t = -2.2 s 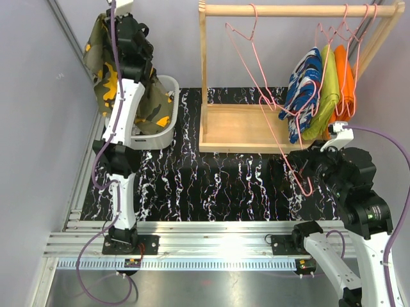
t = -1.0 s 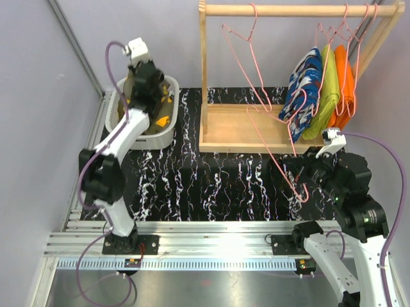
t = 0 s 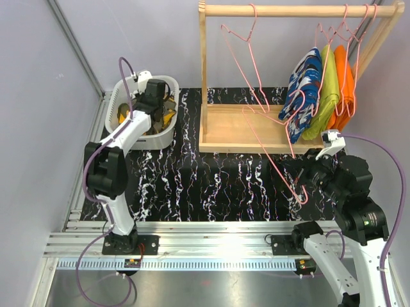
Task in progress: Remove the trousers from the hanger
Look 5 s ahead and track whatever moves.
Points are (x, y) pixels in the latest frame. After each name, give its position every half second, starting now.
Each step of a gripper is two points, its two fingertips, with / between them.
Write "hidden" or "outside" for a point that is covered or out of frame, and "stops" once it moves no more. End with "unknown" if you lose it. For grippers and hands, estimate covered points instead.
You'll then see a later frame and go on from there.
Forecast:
pink wire hanger: (281, 141) (280, 140) (281, 137) (286, 135) (295, 118) (305, 95) (276, 62) (265, 61) (256, 61) (249, 61) (249, 59)
robot's left gripper: (148, 105)/(148, 105) (124, 116)/(124, 116) (139, 120)/(140, 120) (114, 107)/(136, 103) (114, 116)/(139, 108) (122, 141)/(146, 136) (118, 146)/(142, 142) stops
robot's right gripper: (284, 161)/(284, 161) (283, 161)/(283, 161) (282, 160)/(282, 160) (289, 155)/(289, 155) (314, 154)/(314, 154) (317, 132)/(317, 132) (280, 82)/(280, 82) (264, 73)/(264, 73) (260, 80)/(281, 78) (307, 77)/(334, 82) (309, 77)/(322, 80)

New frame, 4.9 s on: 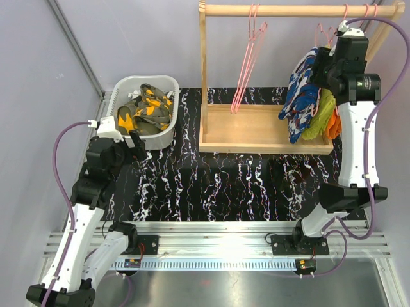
blue patterned trousers: (303, 95) (296, 91) (296, 103) (288, 106) (283, 125) (285, 153) (283, 157) (278, 153) (266, 157) (221, 140) (171, 119)
pink wire hanger: (325, 63) (320, 61) (313, 58) (304, 60) (300, 79) (299, 115) (297, 124) (295, 126) (285, 130) (279, 132) (277, 138)
robot's left gripper: (119, 147)/(143, 142) (120, 147)/(144, 143) (129, 145)/(153, 143) (143, 141)/(166, 146) (182, 123)/(204, 144) (266, 153)/(282, 183) (281, 155)/(300, 181) (280, 152)/(288, 159) (264, 145)/(265, 146) (223, 123)/(224, 124) (156, 92)/(158, 93)
robot's right gripper: (311, 76)/(328, 80) (311, 78)/(311, 78) (313, 69)/(313, 69) (304, 69)/(304, 69) (302, 94)/(302, 94) (300, 133)/(300, 133) (299, 143)/(299, 143) (298, 146)/(298, 146) (293, 147)/(293, 147) (281, 156)/(281, 156) (285, 158)/(285, 158)

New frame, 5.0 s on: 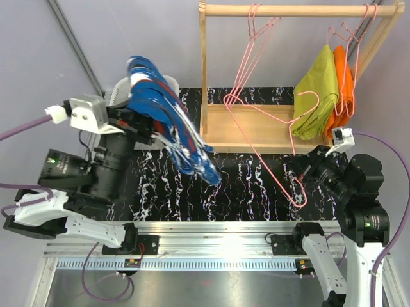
blue patterned trousers: (168, 117) (128, 110) (111, 107) (124, 103) (132, 105) (140, 106) (146, 105) (142, 104) stops
pink wire hanger: (277, 139) (297, 139) (325, 141) (333, 140) (333, 138) (328, 134) (317, 121) (320, 76) (308, 53) (281, 52) (277, 59)
robot's left gripper: (151, 91)/(152, 91) (108, 83)/(109, 83) (103, 83)/(104, 83) (137, 72)/(138, 72) (152, 90)/(152, 90) (145, 94)/(165, 94) (125, 67)/(149, 60) (111, 108)/(136, 101) (98, 143)/(125, 140) (108, 152)/(134, 149) (116, 161)/(140, 157)
robot's right gripper: (285, 158)/(285, 158) (304, 156)/(304, 156) (327, 166)/(327, 166) (334, 169)/(334, 169) (333, 166)/(333, 166) (339, 159)/(339, 159) (319, 138)/(319, 138) (325, 96)/(325, 96) (315, 68)/(315, 68) (285, 69)/(285, 69) (280, 78)/(281, 78)

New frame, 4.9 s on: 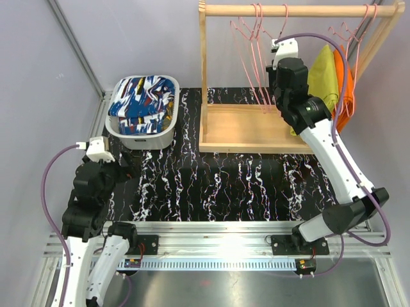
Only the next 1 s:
robot's left gripper: (115, 161)/(139, 157) (107, 161)/(132, 155) (98, 166)/(125, 162)
robot's right gripper: (280, 77)/(280, 77) (282, 100)/(309, 99) (314, 147)/(344, 150)

